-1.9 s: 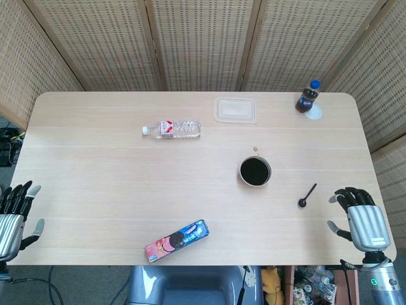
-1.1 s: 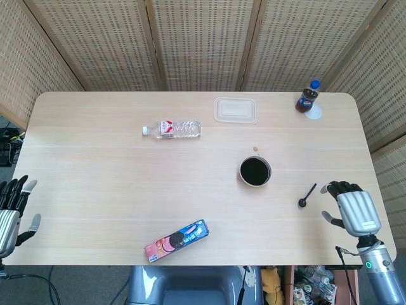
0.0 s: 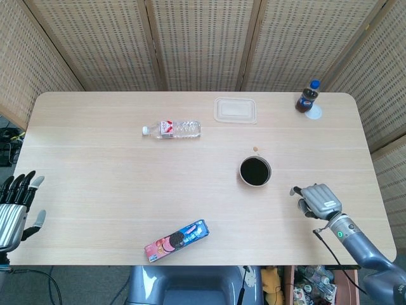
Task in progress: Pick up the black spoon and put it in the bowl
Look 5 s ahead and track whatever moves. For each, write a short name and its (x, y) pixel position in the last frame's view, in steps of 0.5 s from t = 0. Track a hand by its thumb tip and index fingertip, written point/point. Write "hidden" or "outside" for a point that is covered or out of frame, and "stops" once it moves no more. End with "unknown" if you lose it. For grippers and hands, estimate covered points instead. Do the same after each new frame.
black spoon: (307, 196) (307, 196) (307, 196) (310, 196) (315, 195) (319, 194) (321, 194) (321, 194) (320, 194) (316, 196) (304, 199)
left hand: (44, 211)/(43, 177) (45, 212)/(45, 179) (44, 213)/(44, 180) (44, 215)/(44, 181) (44, 215)/(44, 181) (45, 215)/(45, 181) (45, 215)/(44, 181) (45, 216)/(45, 182) (46, 217)/(46, 183) stops
right hand: (301, 202)/(292, 194) (301, 206)/(292, 200) (306, 208)/(300, 203) (310, 209)/(304, 203) (319, 210)/(313, 204) (325, 206)/(318, 199) (327, 197)/(319, 192) (329, 193)/(321, 188) (329, 193)/(323, 188) (325, 195)/(318, 190) (312, 200)/(305, 194)

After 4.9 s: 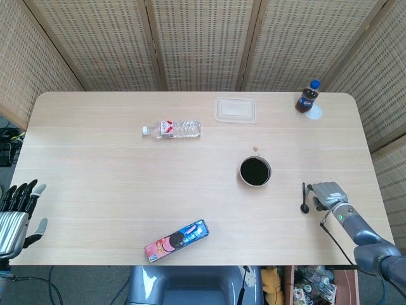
black spoon: (304, 199) (301, 200) (301, 200) (309, 198) (314, 196) (314, 196) (314, 196) (313, 197) (311, 202) stops
right hand: (314, 198)/(307, 193) (305, 205)/(297, 200) (308, 209)/(302, 204) (317, 208)/(310, 203) (332, 198)/(325, 193) (320, 191)/(313, 186) (316, 192)/(308, 187) (313, 195)/(307, 190) (307, 204)/(300, 198) (305, 205)/(299, 201) (305, 207)/(302, 195)

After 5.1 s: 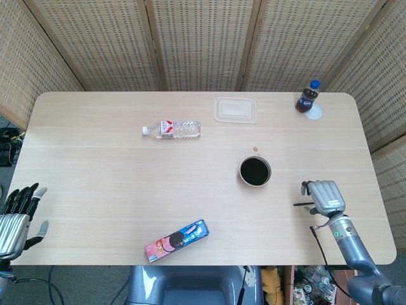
black spoon: (311, 203) (311, 203) (311, 203) (311, 203) (311, 203) (311, 203) (311, 203) (311, 204) (311, 204) (309, 203) (302, 199)
right hand: (305, 207)/(303, 194) (306, 207)/(304, 194) (302, 205)/(301, 197) (299, 204)/(298, 199) (299, 205)/(297, 199) (300, 206)/(297, 200) (300, 206)/(298, 201) (301, 207)/(298, 202) (301, 207)/(299, 202) (300, 206)/(297, 202) (292, 201)/(291, 196)

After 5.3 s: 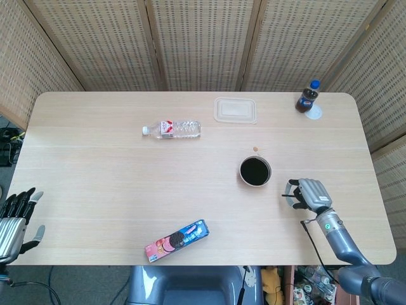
black spoon: (297, 196) (278, 184) (258, 171) (250, 171) (256, 173) (258, 171) (249, 172) (254, 171) (249, 173) (251, 172) (254, 170)
left hand: (43, 226)/(43, 192) (43, 226)/(42, 192) (39, 228)/(38, 194) (37, 230)/(35, 196) stops
right hand: (288, 198)/(287, 193) (269, 181)/(269, 177) (249, 169)/(248, 164) (241, 168)/(240, 164) (247, 170)/(247, 166) (249, 168)/(249, 165) (241, 170)/(240, 167) (246, 169)/(246, 165) (242, 171)/(241, 167) (243, 170)/(243, 166) (246, 168)/(245, 164)

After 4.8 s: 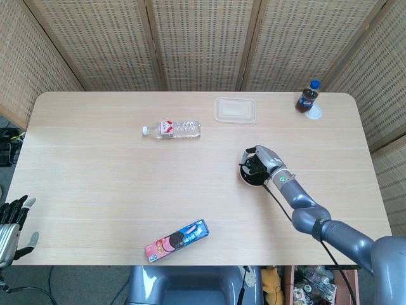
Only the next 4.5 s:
black spoon: (251, 169) (259, 171) (254, 172) (261, 172) (253, 172) (259, 171) (256, 173) (255, 174) stops
right hand: (243, 167)/(242, 163) (250, 169)/(250, 165) (246, 170)/(245, 166) (252, 170)/(252, 166) (245, 170)/(244, 165) (251, 169)/(251, 165) (247, 171)/(247, 167) (249, 174)/(247, 169) (250, 178)/(249, 165) (262, 175)/(263, 158)

